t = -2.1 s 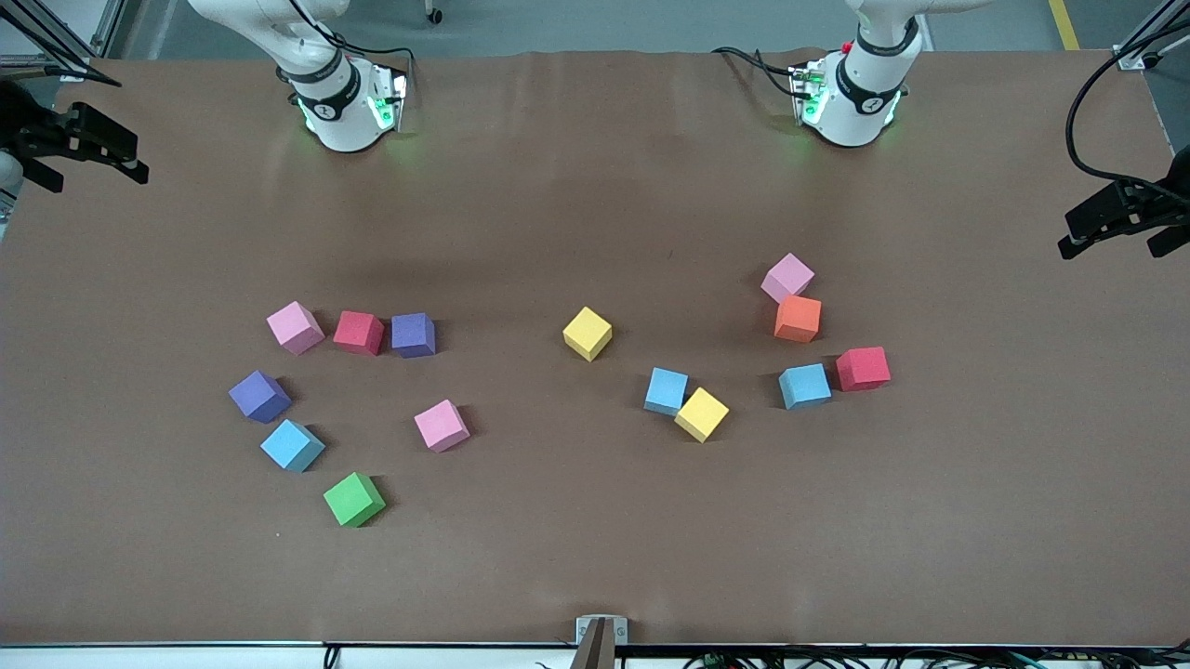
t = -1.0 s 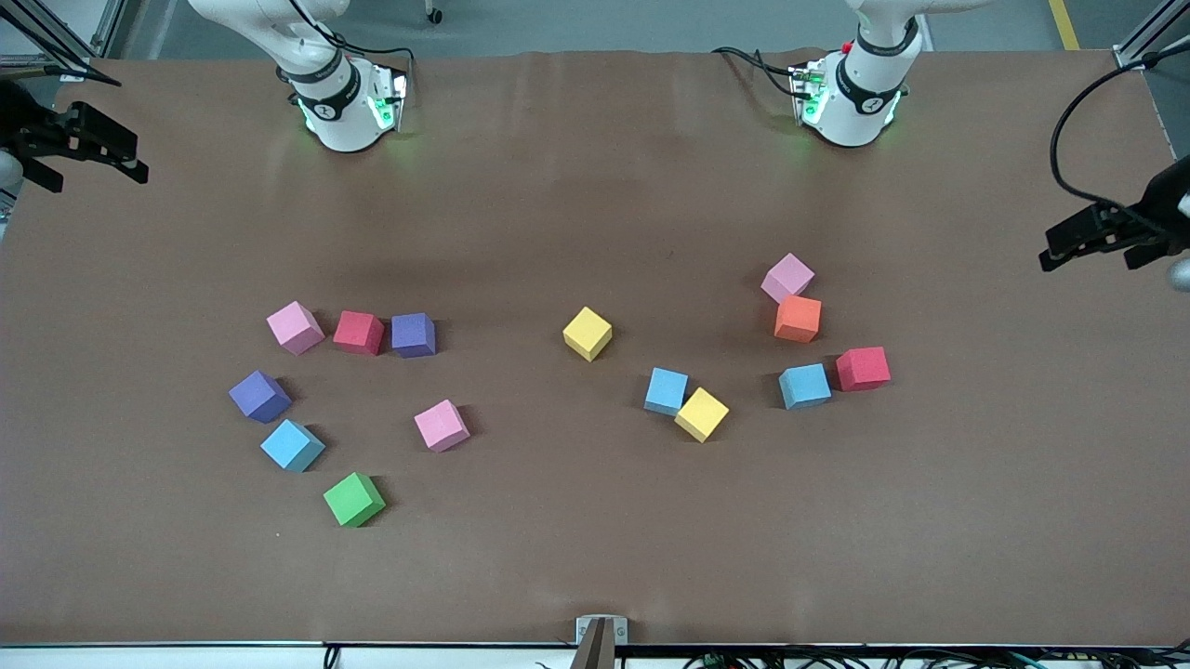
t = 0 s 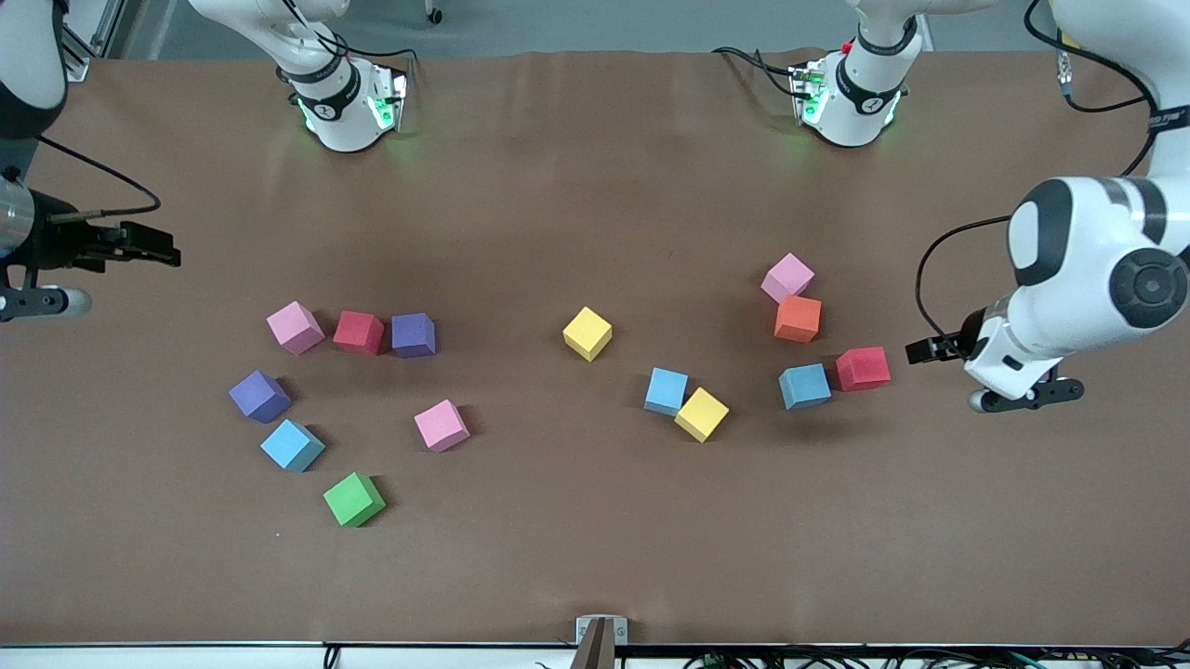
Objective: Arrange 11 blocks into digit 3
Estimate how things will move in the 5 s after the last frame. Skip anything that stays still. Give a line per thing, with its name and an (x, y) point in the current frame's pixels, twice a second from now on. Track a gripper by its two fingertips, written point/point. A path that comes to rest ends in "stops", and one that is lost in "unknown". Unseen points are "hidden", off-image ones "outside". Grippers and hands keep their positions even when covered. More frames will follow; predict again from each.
red cube: (863, 368) (863, 368) (863, 368) (863, 368) (862, 367) (844, 354) (779, 316) hidden (600, 247) (590, 248) (586, 243)
purple cube: (260, 396) (260, 396) (260, 396) (261, 396) (262, 396) (263, 397) (264, 396) (265, 397) (266, 399) (275, 396) (314, 386)
robot's left gripper: (914, 358)/(970, 348) (874, 370)/(925, 361) (849, 372)/(897, 363) (846, 372)/(895, 365) (851, 374)/(881, 369) (842, 359)/(874, 353) (721, 297)/(753, 291) (625, 255)/(656, 250) (580, 251)/(610, 248) (574, 248)/(602, 247) (571, 243)/(598, 243)
robot's right gripper: (109, 265)/(178, 259) (95, 301)/(163, 300) (135, 336)/(184, 360) (209, 364)/(243, 397) (218, 385)/(249, 418) (235, 388)/(265, 419) (243, 384)/(273, 415) (246, 387)/(271, 411) (251, 389)/(269, 406) (261, 386)/(279, 407) (307, 375)/(323, 400)

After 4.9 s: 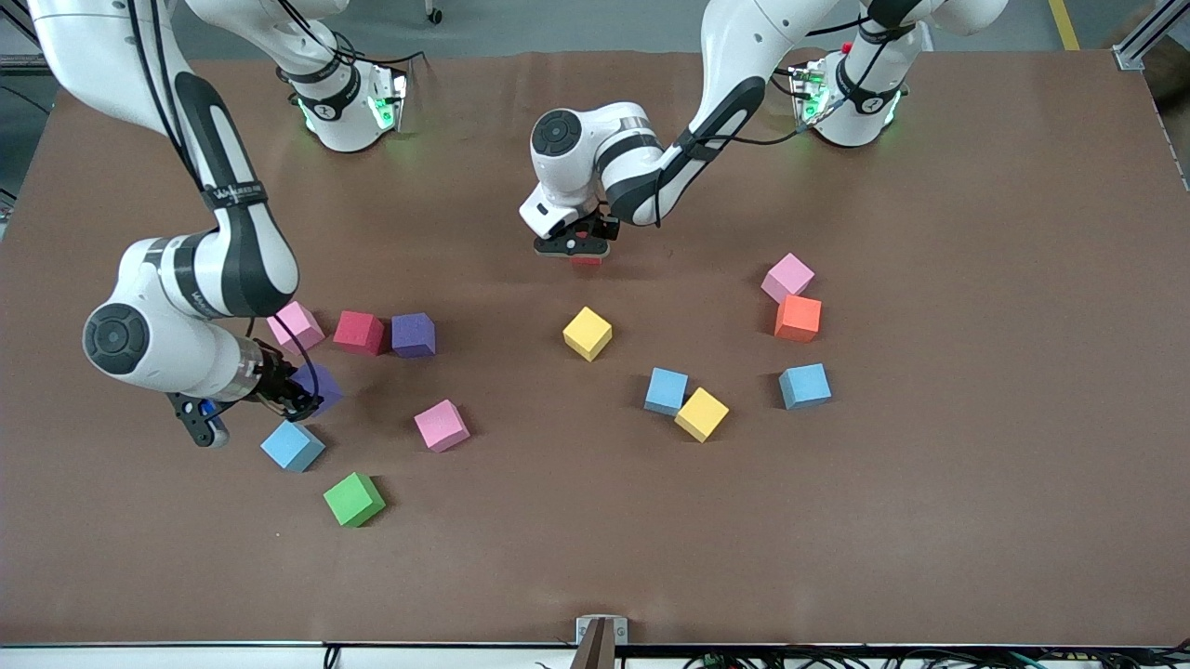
purple cube: (310, 388) (330, 375) (361, 338) (399, 308) (459, 273) (497, 259) (519, 251) (530, 247) (533, 247) stops
yellow cube: (588, 333) (588, 333) (588, 333) (588, 333) (588, 333) (588, 333) (589, 333) (594, 330) (617, 297) (629, 269) (622, 255)
robot's left gripper: (571, 243)/(599, 243) (560, 243)/(602, 245) (571, 284)/(619, 282) (576, 329)/(618, 304) (583, 348)/(610, 310) (582, 353)/(605, 313) (587, 349)/(603, 320) (593, 346)/(601, 319) (620, 309)/(624, 282) (634, 282)/(636, 254) (624, 269)/(626, 242)
robot's right gripper: (301, 377)/(317, 401) (320, 364)/(334, 390) (350, 324)/(361, 353) (396, 291)/(401, 320) (461, 257)/(460, 285) (500, 244)/(496, 270) (524, 236)/(522, 261) (531, 233)/(530, 257) (532, 232)/(532, 256) stops

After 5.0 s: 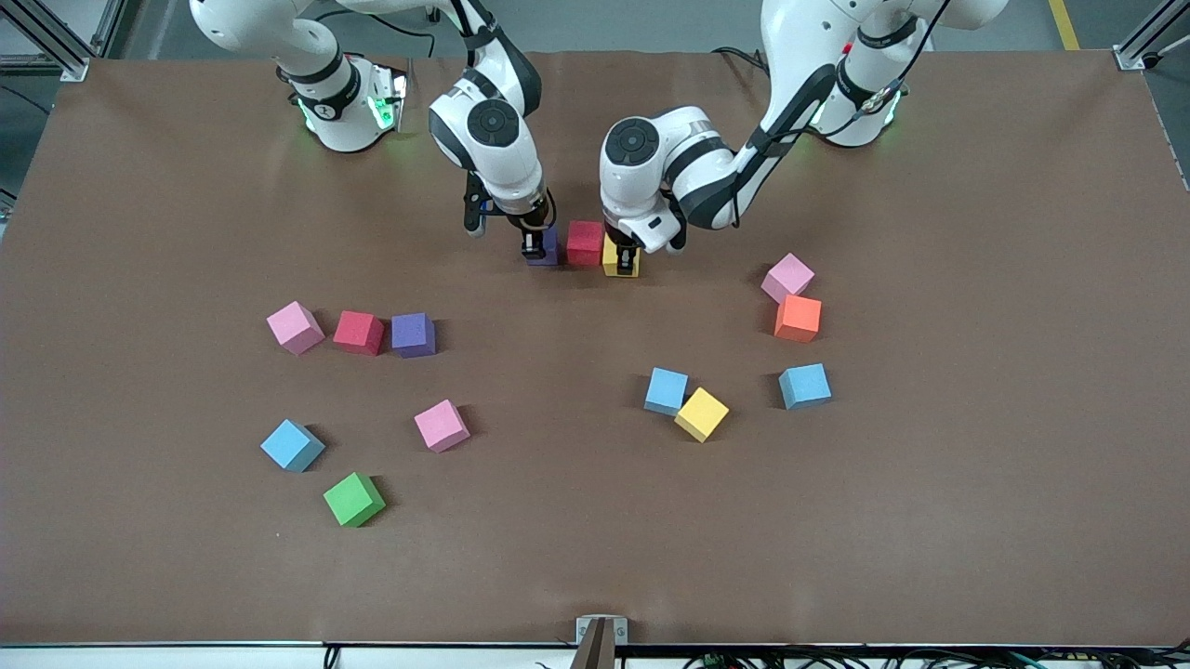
robot's left gripper: (624, 268)/(626, 242) (628, 260)/(630, 235) (624, 258)/(626, 233) (621, 255)/(623, 230) (620, 254)/(623, 229) (619, 256)/(621, 231) (619, 258)/(621, 233) (620, 262)/(622, 227) (627, 265)/(629, 224) (639, 271)/(642, 229) (667, 313)/(686, 269)

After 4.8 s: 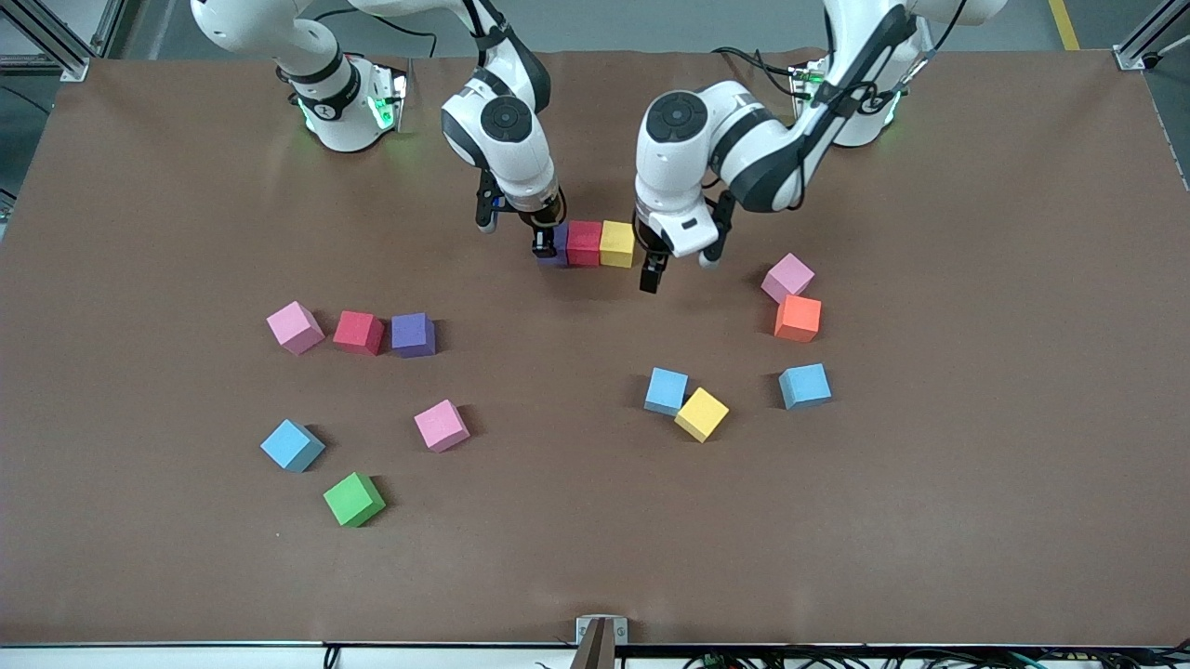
light blue cube: (666, 390) (666, 390) (666, 390) (666, 390) (666, 390) (666, 390) (666, 389) (669, 386) (688, 382) (703, 376) (706, 372)
robot's left gripper: (650, 289)/(663, 246) (678, 348)/(702, 304) (672, 400)/(691, 355) (669, 405)/(681, 358) (675, 414)/(683, 366) (667, 409)/(676, 362) (671, 404)/(676, 373) (669, 406)/(675, 376) (695, 401)/(700, 369) (710, 394)/(715, 361) (712, 391)/(716, 358)
robot's right gripper: (552, 230)/(551, 253) (553, 228)/(551, 256) (554, 223)/(552, 263) (554, 223)/(552, 263) (552, 222)/(550, 263) (550, 219)/(549, 260) (549, 220)/(547, 262) (538, 219)/(540, 264) (481, 267)/(495, 312) (422, 301)/(451, 340) (378, 320)/(425, 336)

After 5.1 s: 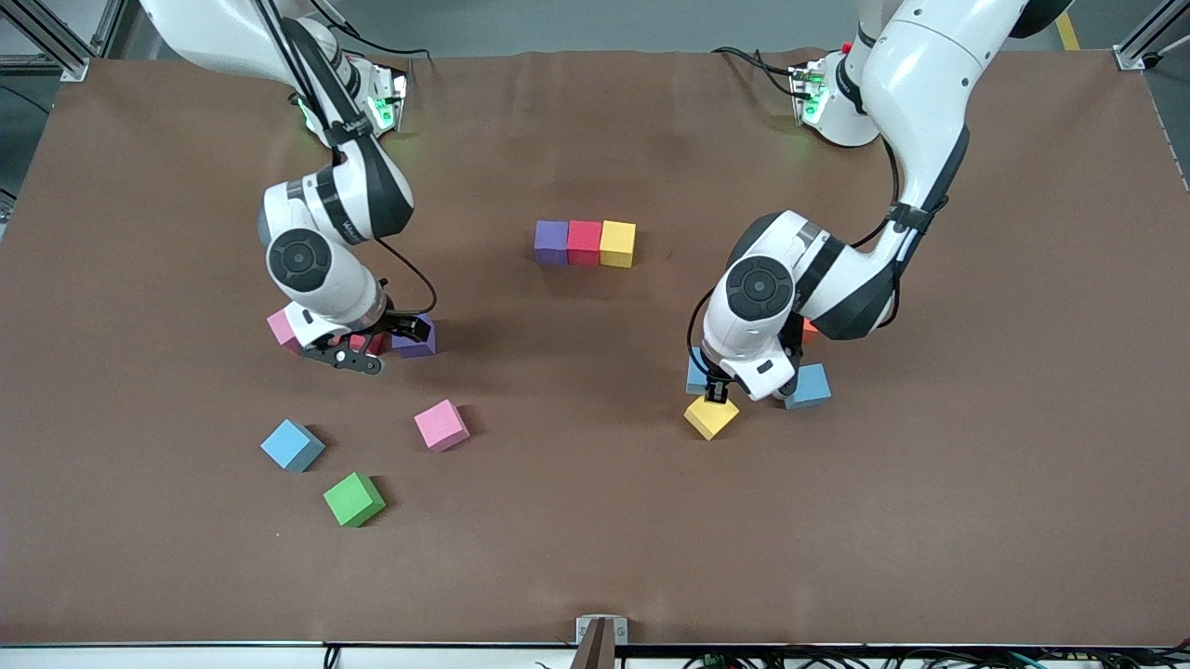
purple cube: (413, 334) (413, 334) (413, 334) (413, 334) (414, 334) (417, 329) (438, 316) (470, 288) (482, 260) (490, 261) (503, 274)
robot's right gripper: (368, 324)/(416, 336) (372, 331)/(421, 338) (379, 332)/(426, 337) (389, 333)/(436, 337) (394, 333)/(433, 335) (400, 330)/(426, 334) (427, 305)/(443, 324) (467, 276)/(475, 299) (478, 243)/(481, 267) (486, 245)/(486, 268) (498, 257)/(505, 280)

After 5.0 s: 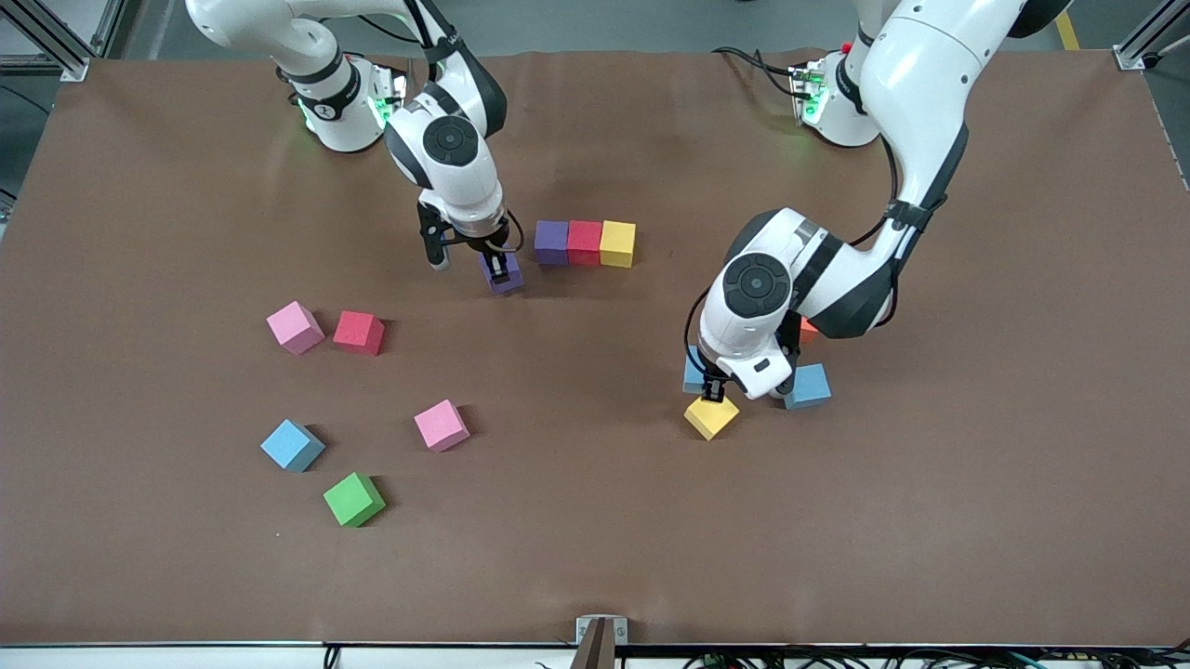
purple cube: (502, 273) (521, 286) (525, 290) (537, 293) (544, 290) (550, 285) stops
robot's right gripper: (497, 256)/(504, 279) (508, 276)/(528, 290) (508, 284)/(535, 287) (517, 292)/(544, 295) (527, 294)/(554, 296) (532, 284)/(558, 285) (533, 278)/(558, 279) stops

